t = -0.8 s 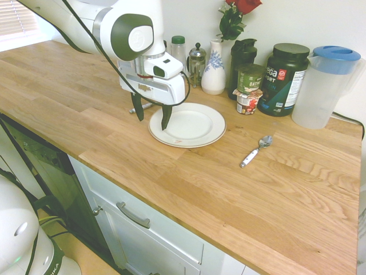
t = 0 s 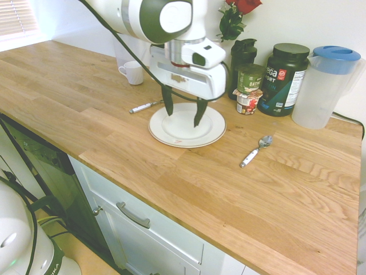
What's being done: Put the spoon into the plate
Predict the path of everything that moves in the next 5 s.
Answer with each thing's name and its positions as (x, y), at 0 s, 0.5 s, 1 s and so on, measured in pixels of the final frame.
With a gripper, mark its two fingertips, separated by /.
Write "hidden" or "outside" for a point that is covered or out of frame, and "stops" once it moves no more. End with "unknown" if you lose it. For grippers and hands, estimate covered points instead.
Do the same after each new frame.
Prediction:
white-handled spoon: (256, 151) (256, 151) (256, 151) (256, 151) (256, 151) (256, 151) (257, 148) (244, 116) (202, 113) (189, 116) (190, 119)
robot gripper: (170, 116)/(195, 127) (194, 130)/(220, 142) (218, 144)/(245, 158) (235, 154)/(261, 167) (239, 156)/(257, 165) (243, 158)/(253, 163) (246, 156)/(252, 158) (233, 124)/(240, 127) (194, 121)/(200, 122) (182, 124)/(188, 125) (182, 127)/(188, 128)

